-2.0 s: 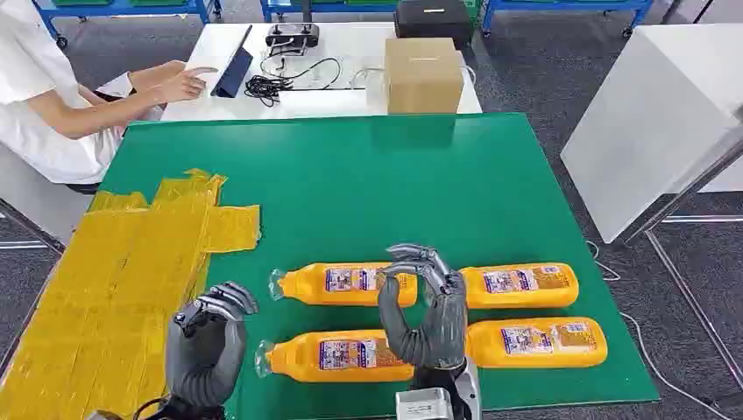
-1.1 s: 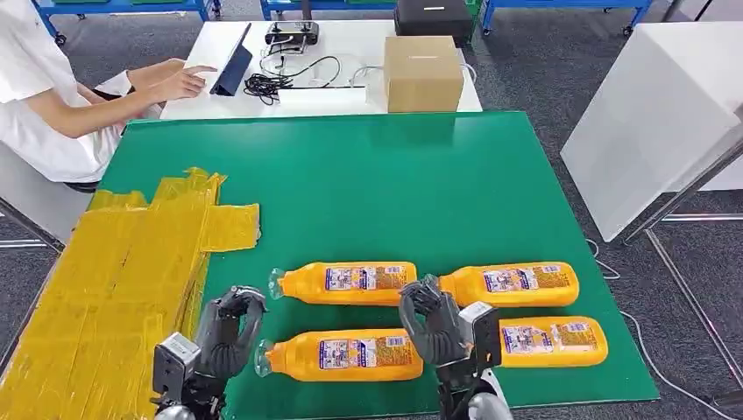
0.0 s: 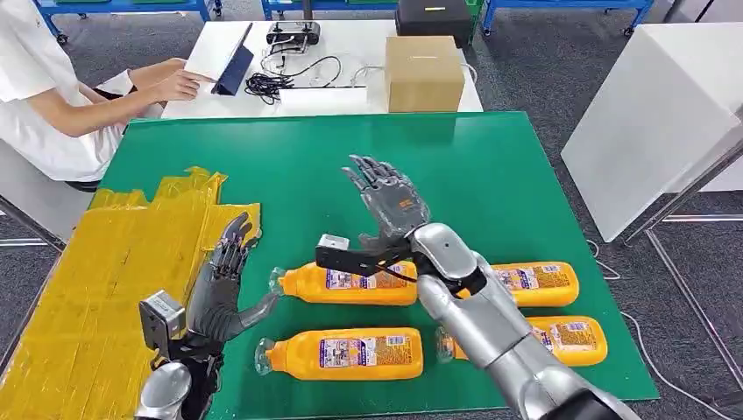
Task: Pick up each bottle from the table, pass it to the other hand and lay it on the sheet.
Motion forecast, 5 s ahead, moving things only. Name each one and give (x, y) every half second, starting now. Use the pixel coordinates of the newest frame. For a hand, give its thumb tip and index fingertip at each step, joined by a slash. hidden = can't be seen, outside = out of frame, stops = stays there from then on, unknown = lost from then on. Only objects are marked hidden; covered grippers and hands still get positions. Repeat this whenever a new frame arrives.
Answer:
orange detergent bottle: (346, 283) (346, 283) (346, 283) (346, 283) (346, 279) (348, 269) (348, 257) (345, 239) (370, 215) (395, 204) (352, 222)
left robot hand: (276, 295)/(246, 215) (280, 285)/(253, 207) (273, 297)/(243, 222) (259, 307)/(228, 238) (269, 303)/(238, 233) (281, 296)/(251, 226) (287, 293)/(258, 225) (288, 295)/(259, 226) (286, 297)/(257, 228) (284, 294)/(257, 223) (291, 286)/(265, 211)
right robot hand: (361, 238)/(344, 169) (325, 268)/(309, 223) (328, 277)/(307, 216) (340, 288)/(320, 218) (353, 294)/(339, 231) (357, 287)/(351, 235) (362, 277)/(359, 233) (361, 266)/(364, 219) (373, 251)/(396, 204) (379, 249)/(424, 203) (341, 275)/(381, 225)
person's right hand: (193, 78)/(214, 81) (192, 77)/(212, 79) (198, 72)/(218, 68) stops

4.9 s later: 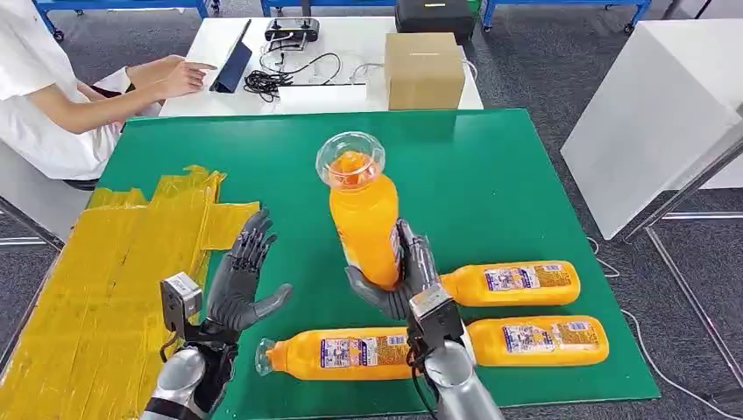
orange detergent bottle: (365, 217) (302, 242) (279, 254) (283, 253) (283, 252) (266, 249) (180, 237) (141, 256) (140, 272) stops
left robot hand: (289, 287)/(266, 210) (297, 283)/(262, 213) (303, 288)/(284, 198) (303, 285)/(291, 203) (304, 285)/(292, 211) (290, 279)/(278, 214) (220, 253)/(203, 195) (190, 266)/(172, 217) (189, 278)/(173, 228) stops
right robot hand: (349, 270)/(395, 223) (305, 295)/(327, 236) (295, 306)/(302, 241) (297, 304)/(304, 237) (297, 306)/(307, 238) (304, 305)/(321, 235) (343, 295)/(385, 214) (360, 293)/(402, 207) (352, 303)/(375, 220) (344, 312)/(355, 231) (344, 313)/(355, 233)

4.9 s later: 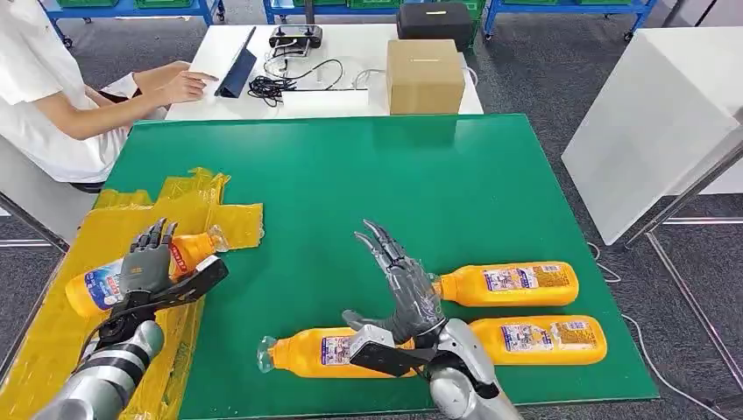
orange detergent bottle: (144, 273) (144, 273) (158, 281) (169, 286) (171, 278) (173, 269) (182, 239) (203, 175) (223, 110) (227, 96) (225, 94)
orange detergent bottle: (342, 355) (342, 355) (342, 355) (343, 354) (343, 347) (343, 340) (342, 331) (339, 318) (335, 304) (344, 281) (357, 255)
left robot hand: (189, 275)/(175, 223) (189, 275)/(176, 223) (206, 259)/(163, 207) (220, 246)/(152, 193) (221, 247)/(151, 190) (223, 248)/(150, 186) (226, 248)/(152, 184) (232, 249)/(159, 183) (237, 249)/(166, 182) (250, 260)/(195, 188) (264, 273)/(230, 195)
right robot hand: (344, 313)/(355, 233) (344, 313)/(354, 233) (342, 363)/(333, 282) (342, 400)/(318, 319) (347, 387)/(323, 312) (352, 374)/(328, 305) (354, 361)/(331, 297) (350, 347)/(330, 289) (346, 333)/(330, 281) (349, 312)/(346, 262) (355, 290)/(367, 240)
person's right hand: (197, 78)/(218, 79) (197, 78)/(218, 79) (172, 69)/(185, 74) (152, 75)/(157, 86) (151, 138)/(147, 161) (149, 200)/(137, 237) (160, 219)/(149, 259) (189, 174)/(195, 200) (217, 128)/(240, 142) (215, 105)/(240, 115) (206, 89)/(227, 96)
person's left hand: (179, 71)/(192, 65) (179, 71)/(192, 65) (158, 91)/(155, 97) (141, 108)/(126, 123) (144, 109)/(127, 123) (148, 110)/(129, 123) (147, 112)/(128, 125) (139, 116)/(124, 129) (132, 120)/(120, 133) (141, 105)/(137, 113) (155, 86)/(159, 87)

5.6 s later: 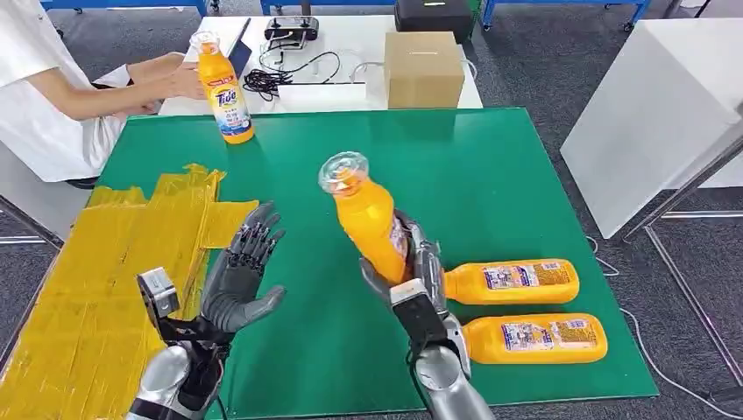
orange detergent bottle: (371, 224) (330, 246) (288, 268) (262, 281) (250, 274) (220, 258) (201, 252) (198, 255) (195, 258) (190, 259) (186, 261)
left robot hand: (282, 289)/(272, 203) (280, 291)/(270, 203) (278, 292)/(268, 203) (277, 292)/(270, 219) (271, 282)/(255, 237) (255, 262)/(207, 223) (239, 269)/(237, 223) (233, 277)/(249, 231) (229, 276)/(238, 227) (225, 274)/(223, 220) (221, 271)/(209, 212)
right robot hand: (362, 262)/(392, 213) (328, 285)/(350, 233) (294, 309)/(308, 252) (274, 324)/(283, 265) (309, 314)/(333, 253) (396, 285)/(454, 219) (420, 268)/(487, 202) (420, 265)/(488, 198) (414, 267)/(480, 198) (408, 269)/(470, 199) (402, 271)/(461, 201)

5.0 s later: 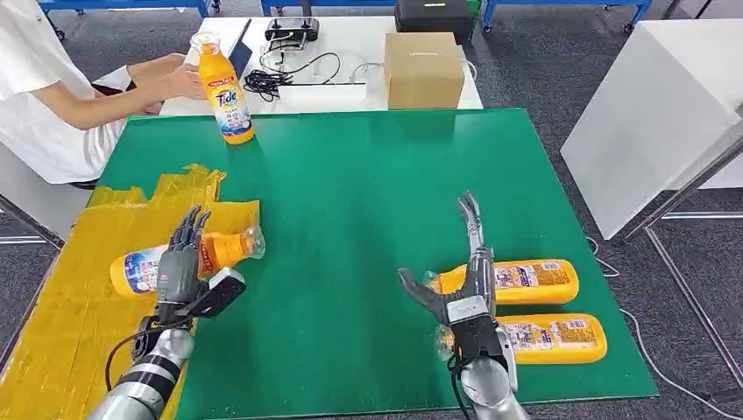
orange detergent bottle: (186, 261) (204, 249) (203, 256) (175, 231) (119, 148) (158, 99) (172, 92) stops
orange detergent bottle: (506, 284) (506, 284) (506, 284) (506, 284) (506, 284) (506, 284) (500, 275) (492, 263) (491, 243) (496, 217) (501, 191)
left robot hand: (221, 271)/(209, 212) (244, 249)/(196, 194) (233, 245)/(173, 194) (227, 246)/(135, 186) (230, 249)/(134, 184) (229, 250)/(132, 186) (240, 252)/(148, 186) (254, 253)/(169, 184) (274, 260)/(201, 186) (297, 270)/(239, 190) (319, 280)/(278, 194)
right robot hand: (402, 271)/(461, 201) (410, 271)/(466, 203) (419, 270)/(462, 201) (496, 257)/(487, 193) (544, 266)/(527, 215) (569, 294)/(547, 241) (544, 293)/(527, 243) (508, 283)/(499, 239) (488, 265)/(494, 227) (479, 242)/(505, 208) (471, 218)/(517, 189)
person's right hand: (195, 71)/(211, 77) (186, 61)/(201, 74) (146, 209)/(137, 242) (131, 207)/(124, 242) (100, 132)/(105, 157) (156, 121)/(179, 141) (180, 104)/(203, 119) (191, 81)/(209, 90) (195, 73)/(212, 78) stops
person's left hand: (173, 64)/(187, 58) (171, 61)/(185, 56) (154, 109)/(130, 119) (146, 110)/(129, 121) (152, 107)/(139, 139) (154, 101)/(156, 116) (156, 102)/(156, 112) (158, 105)/(152, 115) outside outside outside

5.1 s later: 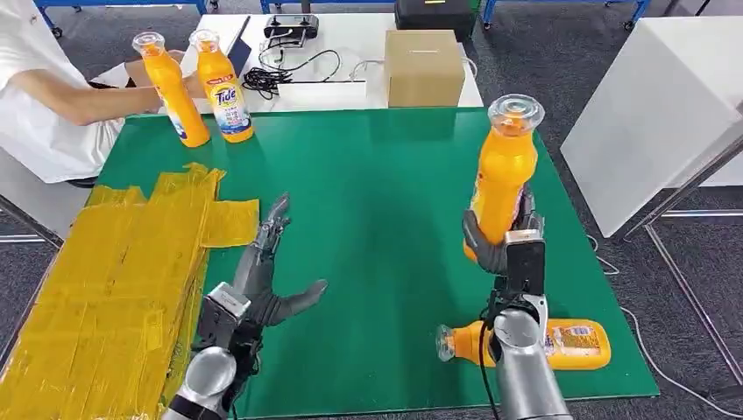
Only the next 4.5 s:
orange detergent bottle: (502, 186) (388, 209) (318, 232) (288, 244) (258, 255) (252, 255) (250, 255) (197, 225) (161, 244) (164, 251)
left robot hand: (324, 282)/(286, 195) (329, 274)/(298, 186) (319, 268)/(282, 190) (308, 270)/(279, 205) (297, 273)/(276, 220) (291, 270)/(272, 219) (290, 269)/(268, 218) (223, 255)/(232, 191) (197, 262)/(203, 220) (199, 270)/(205, 220)
right robot hand: (469, 213)/(519, 186) (375, 245)/(411, 205) (319, 282)/(342, 226) (298, 295)/(314, 233) (276, 307)/(286, 239) (273, 307)/(282, 238) (271, 307)/(279, 237) (326, 271)/(382, 187) (376, 258)/(454, 178) (379, 258)/(455, 178)
person's right hand: (196, 77)/(215, 79) (195, 75)/(214, 79) (197, 74)/(217, 77) (198, 73)/(218, 75) (200, 71)/(219, 73) (218, 70)/(238, 72) stops
person's left hand: outside outside (142, 49)/(144, 65) (158, 55)/(168, 61) (174, 61)/(193, 58) (169, 37)/(188, 45) (176, 56)/(192, 51) (175, 53)/(189, 51) (173, 56)/(188, 51) (178, 59)/(195, 54)

